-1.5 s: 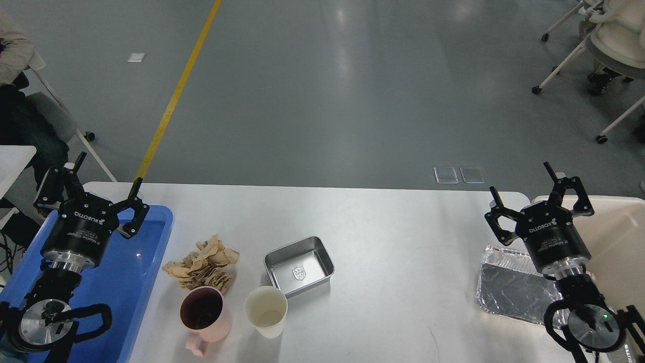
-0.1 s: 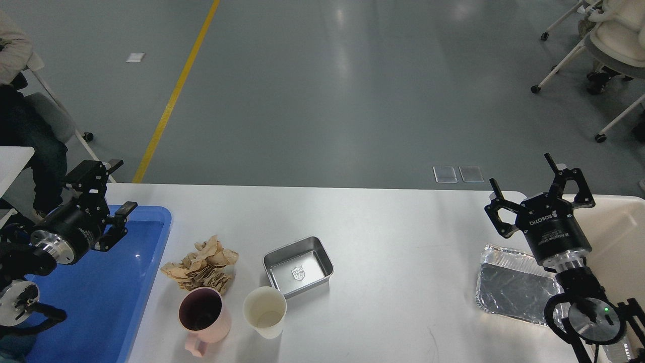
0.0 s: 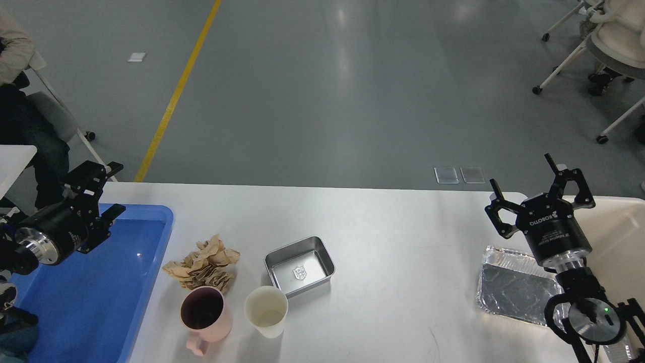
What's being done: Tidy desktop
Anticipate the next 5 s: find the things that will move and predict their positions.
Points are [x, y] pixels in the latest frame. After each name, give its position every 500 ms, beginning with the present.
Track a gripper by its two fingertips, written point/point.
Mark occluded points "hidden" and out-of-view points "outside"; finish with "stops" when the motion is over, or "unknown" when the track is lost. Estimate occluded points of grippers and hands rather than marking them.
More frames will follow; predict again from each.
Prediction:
pink mug: [206, 318] [206, 318] [206, 318] [206, 318] [206, 318] [204, 320] [211, 319] [181, 246] [98, 262] [60, 303] [56, 324]
robot's left gripper: [118, 165]/[119, 203] [118, 195]/[84, 212] [125, 260]/[85, 266] [155, 273]/[119, 280] [194, 291]/[162, 286] [183, 303]/[173, 300] [197, 307]/[197, 307] [168, 225]/[168, 225] [77, 223]/[76, 223] [30, 302]/[28, 303] [47, 310]/[9, 316]

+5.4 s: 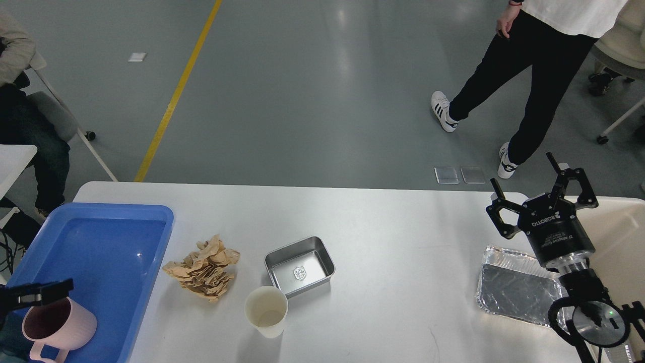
robot's left gripper: [68, 285]/[29, 290] [156, 221]/[127, 219] [153, 224]/[122, 222] [131, 216]/[96, 213] [117, 223]/[81, 230] [236, 214]/[206, 215] [274, 225]/[244, 228] [279, 236]/[248, 224] [289, 249]/[263, 229] [292, 258]/[269, 236] [284, 255]/[271, 242]
robot's right gripper: [545, 147]/[494, 171] [552, 145]/[501, 170] [554, 146]/[503, 171] [554, 147]/[504, 172] [553, 149]/[503, 174] [555, 149]/[505, 174] [556, 152]/[506, 177] [561, 152]/[510, 176] [579, 153]/[525, 176] [590, 154]/[535, 177] [594, 156]/[539, 178]

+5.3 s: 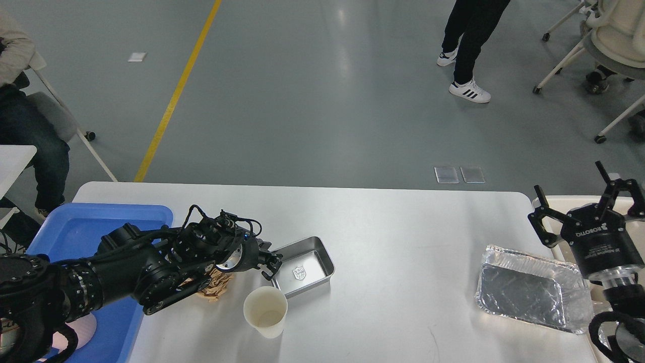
small steel tray: [300, 266] [317, 233] [328, 187] [236, 133] [133, 141] [110, 207] [100, 268] [95, 273] stops
robot's left gripper: [279, 250]/[274, 245] [279, 246]/[279, 246] [306, 176]/[306, 176] [214, 107]/[214, 107] [90, 145]/[90, 145] [77, 216]/[77, 217] [80, 253]/[42, 257] [90, 158]/[65, 184] [75, 107]/[100, 149] [38, 145]/[98, 163] [60, 179]/[116, 190]
robot's right gripper: [595, 156]/[539, 178] [596, 156]/[540, 178] [596, 155]/[540, 177] [595, 156]/[539, 178] [591, 157]/[535, 179] [589, 159]/[534, 181] [589, 160]/[534, 182] [589, 160]/[534, 183] [567, 162]/[521, 191] [530, 176]/[514, 214] [575, 189]/[593, 216]

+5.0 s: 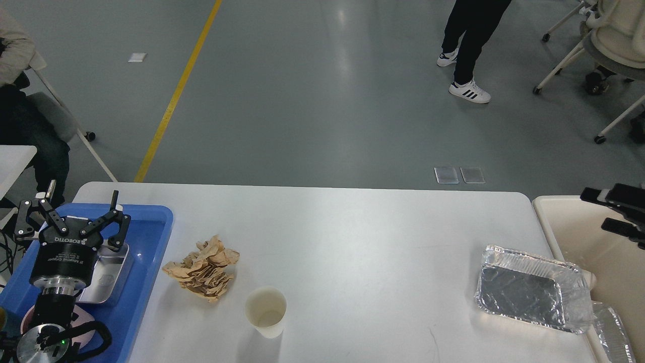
aluminium foil tray: [533, 288] [533, 288] [533, 288] [533, 288] [533, 288] [533, 288] [533, 288] [531, 288] [532, 276] [546, 254] [557, 216]
robot's left gripper: [60, 179]/[116, 190] [61, 198]/[114, 208] [61, 192]/[114, 203] [73, 191]/[124, 204] [86, 187]/[134, 202] [88, 189]/[135, 204] [97, 191]/[144, 207] stops
robot's right gripper: [574, 189]/[592, 217] [619, 208]/outside [622, 294]/outside [587, 268]/[629, 271] [580, 296]/[620, 308] [579, 295]/[619, 308] [563, 291]/[602, 303] [549, 301]/[565, 305] [555, 307]/[555, 307] [562, 290]/[562, 290] [617, 220]/[617, 220]

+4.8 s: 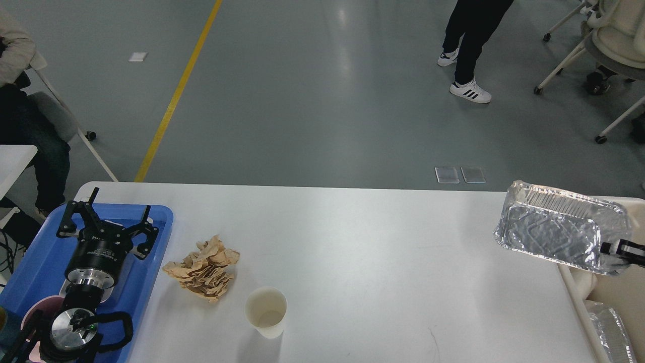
aluminium foil tray: [563, 228] [547, 194] [483, 194] [437, 209] [394, 223] [397, 223] [402, 221] [406, 223] [407, 219] [405, 216] [399, 214]
white paper cup: [266, 312] [266, 312] [266, 312] [266, 312] [266, 312] [266, 312] [266, 312] [266, 312] [266, 314] [264, 328] [253, 263]
robot's left gripper: [102, 190]/[147, 207] [96, 191]/[141, 209] [97, 187]/[140, 207] [109, 180]/[146, 207] [91, 163]/[87, 203] [82, 195]/[49, 216] [152, 224]/[121, 244] [247, 274]/[215, 277] [269, 301]/[253, 300] [255, 317]/[255, 317] [240, 284]/[240, 284]
robot's right gripper: [601, 242]/[601, 242] [602, 215]/[602, 215] [490, 211]/[490, 211] [438, 233]/[438, 233] [429, 233]/[429, 233] [432, 233]/[432, 233] [437, 232]/[437, 232] [439, 233]/[439, 233] [441, 231]/[441, 231] [439, 228]/[439, 228] [434, 227]/[434, 227]

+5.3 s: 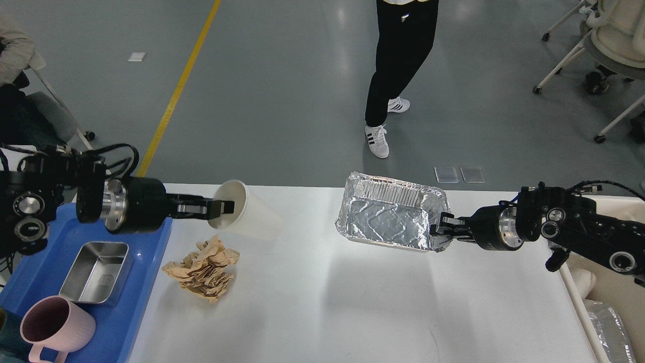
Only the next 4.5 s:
aluminium foil tray: [394, 213] [384, 215] [378, 216] stops
white paper cup: [244, 212] [289, 166] [354, 187] [376, 202] [387, 204] [392, 208] [390, 207] [390, 210] stops
robot's left gripper: [235, 190]/[235, 190] [271, 149]/[270, 148] [360, 178]/[359, 177] [372, 191]/[365, 187] [397, 196]/[361, 180] [401, 202]/[364, 185] [398, 200]/[361, 182] [398, 198]/[361, 181] [397, 199]/[360, 181] [400, 195]/[362, 178]
robot's right gripper: [427, 228]/[427, 228] [416, 230]/[416, 230] [413, 229]/[413, 229] stops

